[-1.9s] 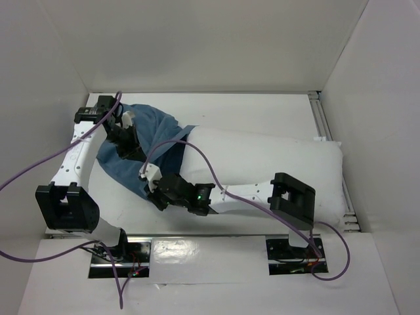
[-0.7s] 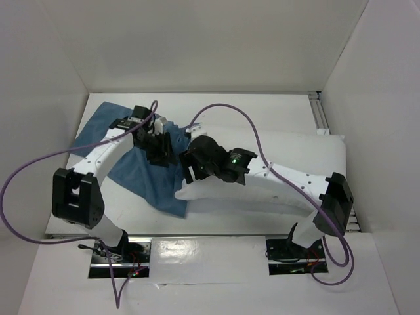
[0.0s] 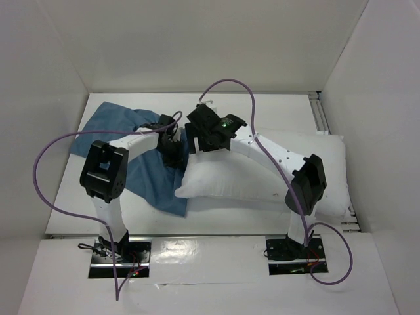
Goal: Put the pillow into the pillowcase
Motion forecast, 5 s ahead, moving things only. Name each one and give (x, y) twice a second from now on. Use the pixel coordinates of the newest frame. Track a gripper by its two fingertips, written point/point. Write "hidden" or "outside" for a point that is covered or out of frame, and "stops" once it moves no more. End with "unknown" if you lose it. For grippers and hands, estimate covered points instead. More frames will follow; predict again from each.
white pillow: (264, 169) (264, 169) (264, 169) (260, 166) (259, 165) (259, 164) (258, 162) (255, 160) (251, 158) (249, 158) (247, 161)
blue pillowcase: (136, 154) (137, 152) (138, 150) (138, 150) (138, 150) (137, 149) (136, 147) (134, 147) (131, 146) (129, 146) (128, 148)
robot's left gripper: (183, 170)/(183, 170) (179, 131)/(179, 131) (180, 130)/(180, 130) (178, 128)/(186, 126) (166, 159)/(166, 159) (182, 184)/(189, 180) (184, 183)/(193, 181) (187, 180)/(187, 180) (178, 170)/(178, 170) (170, 173)/(170, 173) (166, 186)/(166, 186)
robot's right gripper: (195, 149)/(217, 145) (212, 157)/(212, 157) (211, 152)/(211, 152) (209, 139)/(209, 139) (208, 137)/(208, 137) (207, 137)/(207, 137) (207, 135)/(207, 135) (208, 134)/(208, 134) (205, 132)/(205, 132) (197, 134)/(197, 134) (179, 147)/(199, 139)

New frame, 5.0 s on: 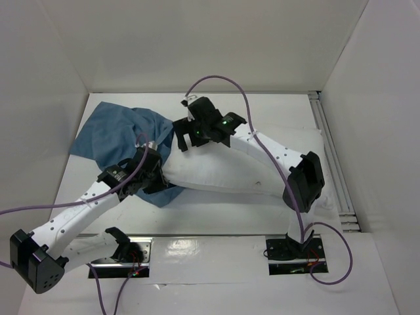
white pillow: (247, 161) (246, 165) (251, 163) (253, 165) (253, 165) (253, 165) (253, 165) (253, 165) (254, 165) (256, 165) (261, 166)
blue pillowcase: (128, 148) (127, 148) (130, 148) (128, 146) (129, 148) (133, 153) (133, 154) (133, 154) (134, 151) (136, 150) (140, 157)
robot's left gripper: (166, 186)/(166, 186) (166, 185)/(166, 185) (168, 187)/(168, 187) (160, 177)/(160, 177) (151, 182)/(168, 179) (155, 173)/(172, 168) (170, 173)/(172, 172) (165, 150)/(165, 150) (178, 147)/(178, 147) (194, 152)/(194, 152) (185, 161)/(191, 159)
robot's right gripper: (179, 147)/(199, 139) (194, 146)/(194, 146) (200, 140)/(200, 140) (202, 152)/(202, 152) (199, 156)/(199, 156) (199, 156)/(199, 156) (199, 156)/(199, 156) (199, 156)/(199, 156) (196, 154)/(196, 154) (198, 154)/(198, 154) (203, 153)/(216, 154)

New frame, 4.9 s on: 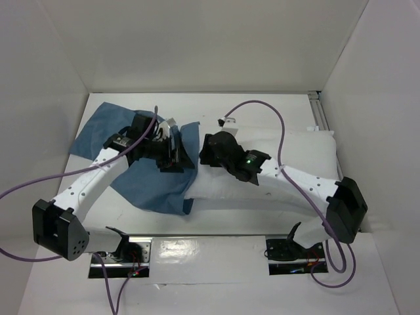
blue pillowcase: (140, 157) (140, 157) (140, 157) (141, 156) (144, 150) stops
robot's left gripper: (184, 170)/(194, 166) (186, 119)/(201, 114) (188, 131)/(198, 129) (199, 125)/(199, 125) (209, 116)/(209, 116) (203, 119)/(205, 119) (201, 119)/(208, 119) (201, 112)/(206, 112) (199, 109)/(211, 108) (197, 129)/(207, 131) (197, 129)/(197, 129)
robot's right gripper: (201, 153)/(214, 154) (207, 134)/(230, 135) (235, 135)/(258, 135) (248, 143)/(248, 143) stops

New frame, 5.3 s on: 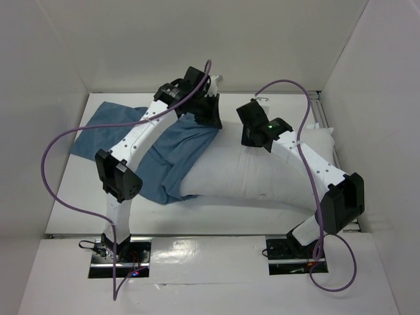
white pillow: (259, 162) (260, 157) (259, 154) (258, 152) (258, 152) (255, 144) (256, 150) (254, 154) (250, 155) (241, 160) (239, 164)
blue pillowcase: (147, 149) (150, 147) (149, 146) (148, 145) (148, 145) (152, 142) (163, 164) (161, 165) (159, 167) (145, 168) (141, 169)
robot's left gripper: (222, 128)/(222, 128) (222, 121)/(235, 118) (181, 128)/(196, 127) (173, 171)/(189, 171) (179, 171)/(179, 171) (230, 136)/(230, 136) (216, 168)/(228, 169) (187, 134)/(202, 132) (201, 136)/(201, 136) (228, 112)/(228, 112) (170, 133)/(186, 134)
robot's right gripper: (249, 140)/(249, 140) (250, 130)/(250, 130) (246, 126)/(246, 126) (244, 125)/(244, 125) (244, 125)/(244, 125) (243, 115)/(243, 115) (236, 125)/(236, 125) (243, 111)/(265, 117) (282, 144)/(282, 144) (263, 135)/(263, 135) (267, 146)/(267, 146)

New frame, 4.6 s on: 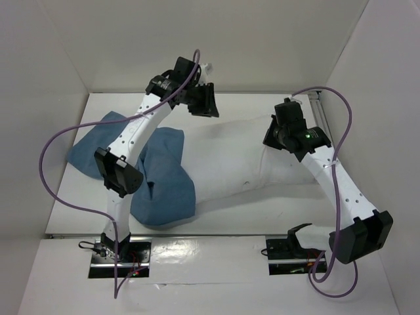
white pillow: (239, 161) (239, 164) (239, 163) (240, 158) (239, 153) (239, 149) (239, 147) (241, 149) (243, 148) (238, 139) (238, 139)
blue pillowcase: (142, 169) (141, 169) (144, 163) (144, 147) (140, 144) (138, 142) (139, 144) (164, 164) (160, 155) (165, 114) (164, 119)
robot's left gripper: (211, 116)/(218, 116) (168, 135)/(181, 136) (205, 119)/(205, 119) (225, 125)/(225, 125) (190, 114)/(208, 116) (168, 175)/(186, 175) (176, 172)/(176, 172) (239, 141)/(239, 141) (210, 104)/(210, 104) (209, 134)/(209, 134) (189, 132)/(205, 133)
robot's right gripper: (266, 140)/(266, 140) (267, 146)/(267, 146) (265, 147)/(265, 147) (261, 144)/(261, 144) (257, 138)/(257, 138) (256, 135)/(256, 135) (256, 135)/(256, 135) (258, 129)/(258, 129) (259, 122)/(259, 122) (256, 134)/(256, 134) (253, 115)/(273, 124)

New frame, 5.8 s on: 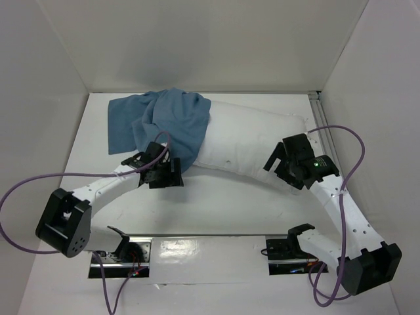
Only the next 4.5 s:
white pillow: (239, 140) (239, 140) (239, 139) (240, 138) (240, 133) (243, 138) (239, 166) (228, 176) (225, 169) (223, 171)
blue pillowcase: (163, 126) (163, 126) (163, 123) (164, 122) (162, 121) (158, 132) (152, 157) (140, 164) (132, 161) (132, 163)
robot's left gripper: (165, 186)/(182, 184) (168, 173)/(185, 170) (178, 161)/(180, 160) (179, 159)/(179, 159) (186, 150)/(186, 150) (216, 127)/(216, 127) (199, 139)/(199, 139) (201, 112)/(218, 112) (161, 117)/(182, 119) (156, 137)/(170, 139)
robot's right gripper: (267, 168)/(288, 181) (267, 169)/(288, 182) (267, 171)/(288, 183) (269, 173)/(290, 184) (280, 168)/(280, 168) (264, 130)/(264, 130) (292, 148)/(292, 148) (270, 129)/(290, 135) (285, 130)/(306, 140) (276, 163)/(296, 174)

